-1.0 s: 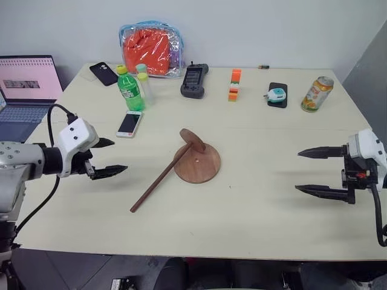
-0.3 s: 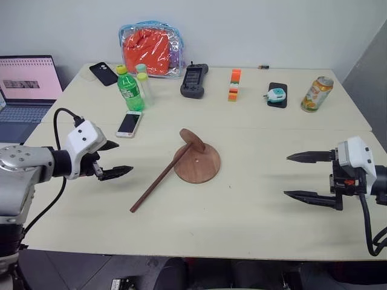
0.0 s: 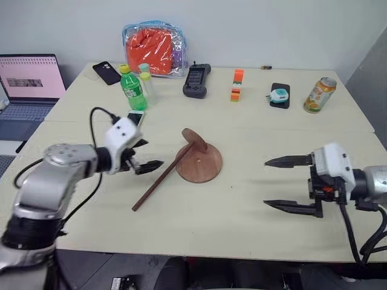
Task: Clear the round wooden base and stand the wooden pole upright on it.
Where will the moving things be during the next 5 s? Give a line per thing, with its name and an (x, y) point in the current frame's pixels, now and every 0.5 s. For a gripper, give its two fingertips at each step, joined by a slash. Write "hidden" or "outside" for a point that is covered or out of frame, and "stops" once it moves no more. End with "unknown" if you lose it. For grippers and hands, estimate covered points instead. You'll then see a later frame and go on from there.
wooden pole with disc top: (171, 167) (171, 167) (173, 153) (180, 120) (188, 86) (192, 75) (196, 96) (203, 103) (202, 105) (200, 107) (196, 109)
left gripper: (164, 162)/(149, 142) (187, 160)/(172, 145) (191, 153)/(176, 139) (195, 125)/(184, 115) (199, 97)/(191, 90) (201, 86)/(195, 82) (205, 102)/(200, 99) (212, 108)/(208, 105) (211, 111)/(207, 108) (209, 113)/(204, 110) (205, 115)/(200, 112)
right gripper: (264, 164)/(263, 201) (249, 165)/(246, 204) (248, 166)/(244, 204) (250, 166)/(246, 204) (252, 166)/(248, 203) (254, 163)/(244, 196) (248, 164)/(235, 193) stops

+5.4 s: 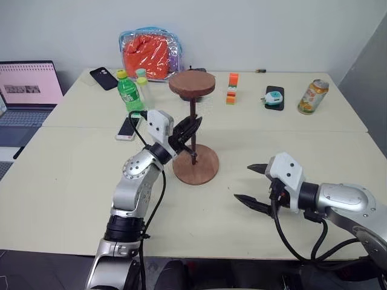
wooden pole with disc top: (193, 111) (196, 110) (196, 109) (192, 110) (188, 112) (186, 114) (186, 115) (187, 116) (189, 113) (180, 112) (183, 112)
left gripper: (202, 117)/(197, 114) (205, 115)/(200, 113) (205, 115)/(200, 112) (201, 117)/(197, 114) (199, 118)/(194, 116) (197, 121)/(192, 118) (197, 122)/(192, 119) (198, 123)/(193, 120) (198, 120)/(193, 117) (191, 120)/(186, 117) (195, 121)/(190, 119)

